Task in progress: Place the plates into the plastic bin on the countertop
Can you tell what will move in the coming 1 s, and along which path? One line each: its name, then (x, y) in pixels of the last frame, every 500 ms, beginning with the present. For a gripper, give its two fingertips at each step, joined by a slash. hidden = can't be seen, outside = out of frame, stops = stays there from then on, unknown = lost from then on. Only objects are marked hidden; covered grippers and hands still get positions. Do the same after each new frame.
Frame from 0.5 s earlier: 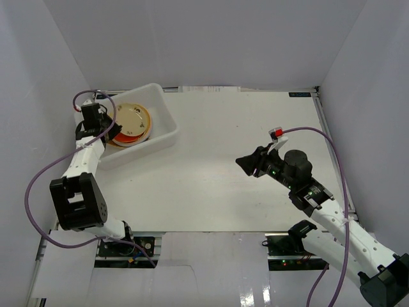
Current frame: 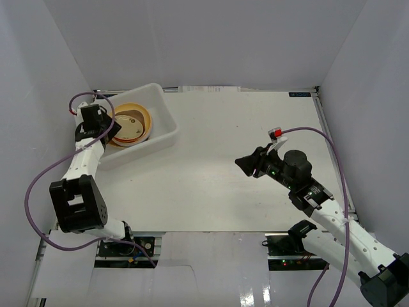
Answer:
robot's left gripper: (110, 135)/(118, 126) (107, 124)/(121, 111) (145, 145)/(157, 148)
robot's right gripper: (235, 160)/(241, 158) (232, 161)/(245, 156) (252, 153)/(269, 146)

